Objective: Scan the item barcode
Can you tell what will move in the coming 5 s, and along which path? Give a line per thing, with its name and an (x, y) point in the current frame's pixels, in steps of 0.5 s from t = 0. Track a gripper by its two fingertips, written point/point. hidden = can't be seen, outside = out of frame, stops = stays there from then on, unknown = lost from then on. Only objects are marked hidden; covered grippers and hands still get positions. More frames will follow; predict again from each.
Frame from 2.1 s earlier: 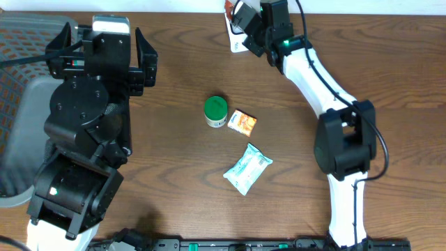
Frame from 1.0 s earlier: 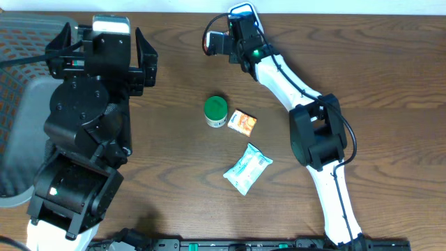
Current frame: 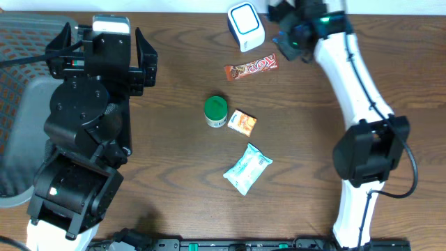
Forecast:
red candy bar: (251, 68) (251, 68) (260, 70) (274, 74) (289, 78) (341, 100) (411, 132) (420, 142) stops
robot's right gripper: (289, 46)/(290, 45) (255, 70)/(277, 53) (246, 73)/(260, 56) (254, 66)/(254, 66) (269, 82)/(269, 82) (369, 88)/(369, 88) (424, 126)/(424, 126) (408, 130)/(440, 147) (355, 72)/(377, 88) (254, 127)/(274, 126) (225, 166)/(251, 147)

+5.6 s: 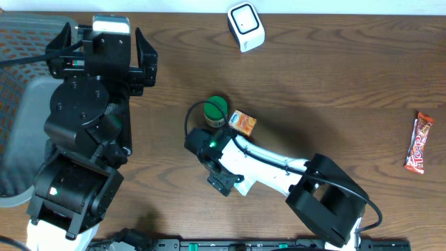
light teal packet: (247, 169) (246, 161) (250, 147) (270, 112) (265, 97) (259, 78) (253, 59) (251, 40) (251, 20) (249, 23) (246, 26)
robot's right gripper: (227, 185)/(248, 162) (246, 175)/(246, 175) (241, 145)/(241, 145) (268, 93)/(268, 93) (271, 87)/(271, 87) (270, 86)/(270, 86) (259, 52)/(259, 52) (258, 8)/(258, 8) (257, 10)/(257, 10) (264, 20)/(264, 20) (259, 22)/(259, 22)

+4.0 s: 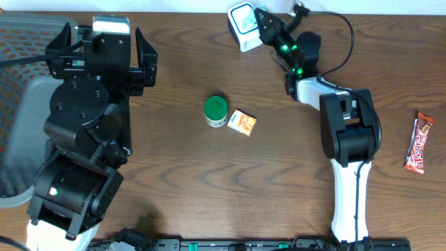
light teal packet: (251, 19) (249, 24) (246, 26) (256, 34) (288, 76) (294, 89) (290, 91) (291, 91) (296, 90) (315, 96) (339, 105)
robot's right gripper: (259, 12)/(259, 12) (263, 22)/(263, 22) (259, 22)/(259, 22) (271, 31)/(271, 31) (327, 47)/(327, 47) (346, 75)/(375, 91) (285, 100)/(308, 85) (281, 94)/(302, 76) (288, 93)/(297, 86) (318, 97)/(326, 94) (373, 102)/(393, 103)

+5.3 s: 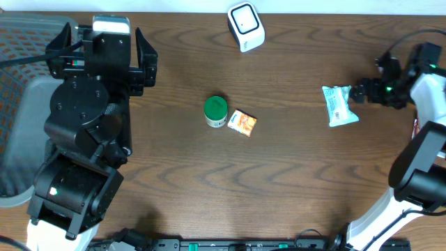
light teal packet: (339, 105) (339, 105) (343, 105) (372, 113) (404, 123) stops
robot's right gripper: (349, 93)/(378, 97) (323, 94)/(353, 95) (335, 104)/(347, 106) (371, 110)/(380, 112) (392, 116)/(424, 128) (352, 63)/(379, 77) (262, 93)/(289, 107) (237, 99)/(264, 118) (238, 100)/(261, 122) (230, 109)/(249, 125) (238, 118)/(251, 128)

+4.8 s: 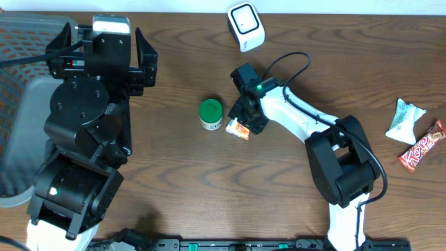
small orange packet: (238, 128) (256, 131) (275, 135) (278, 134) (277, 135) (278, 137) (274, 130) (275, 100) (270, 53) (264, 19) (261, 14)
robot's right gripper: (236, 118)/(249, 128) (251, 121)/(263, 130) (270, 125)/(280, 136) (273, 124)/(283, 134) (272, 125)/(281, 135) (272, 127)/(282, 137) (268, 121)/(277, 128) (269, 88)/(278, 93) (266, 38)/(276, 39) (262, 11)/(272, 10) (260, 8)/(269, 9)

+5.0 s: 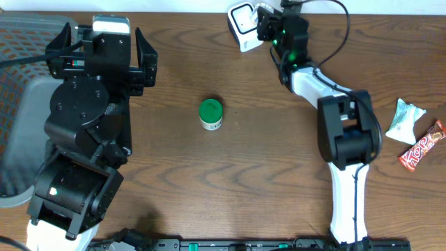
small orange packet: (261, 14) (250, 15) (280, 28) (345, 57) (402, 94) (435, 118) stops
robot's right gripper: (260, 8)/(269, 9) (241, 2)/(251, 3) (261, 25)/(271, 27) (355, 52)/(367, 57) (439, 85)/outside (432, 101)/outside outside (398, 76)/(425, 105) (329, 78)/(357, 99) (239, 84)/(268, 93) (204, 94)/(234, 97)

